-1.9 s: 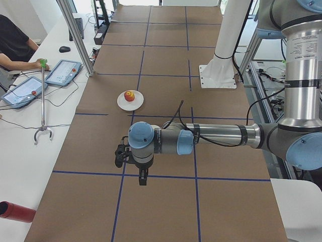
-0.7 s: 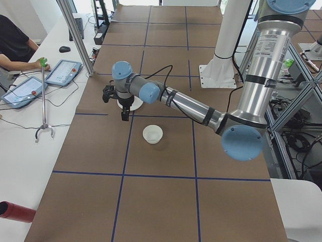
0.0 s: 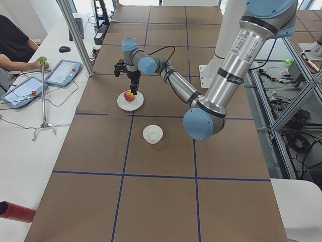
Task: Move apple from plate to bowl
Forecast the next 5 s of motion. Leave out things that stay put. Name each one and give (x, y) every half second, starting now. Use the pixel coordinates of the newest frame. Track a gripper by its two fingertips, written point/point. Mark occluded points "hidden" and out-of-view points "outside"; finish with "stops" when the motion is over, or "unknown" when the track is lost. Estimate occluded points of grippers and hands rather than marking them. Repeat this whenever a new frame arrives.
red-yellow apple: (129, 96) (129, 96) (129, 96) (129, 96) (129, 96) (129, 96) (129, 96) (129, 96) (130, 96) (131, 95) (137, 105)
robot gripper: (133, 95)/(135, 89) (134, 95)/(135, 89) (134, 94)/(135, 89) (132, 95)/(133, 90) (130, 98)/(131, 92) (128, 99)/(129, 93) (128, 100)/(129, 94) (129, 100)/(130, 94) (130, 99)/(131, 94) (131, 99)/(132, 94) (137, 110)/(138, 104)

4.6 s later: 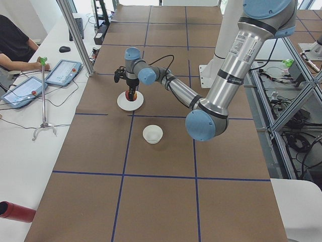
red-yellow apple: (131, 95) (138, 108) (145, 121) (151, 131) (153, 132) (154, 134) (154, 134) (154, 134) (154, 134) hidden (154, 134)
robot gripper: (131, 99)/(132, 94) (139, 113)/(139, 107) (146, 127)/(147, 120) (152, 137)/(153, 129) (153, 138)/(154, 130) (152, 136)/(153, 128) (148, 129)/(150, 121) (136, 134)/(139, 125) (126, 145)/(130, 136) (137, 173)/(140, 162) (145, 185)/(146, 174)

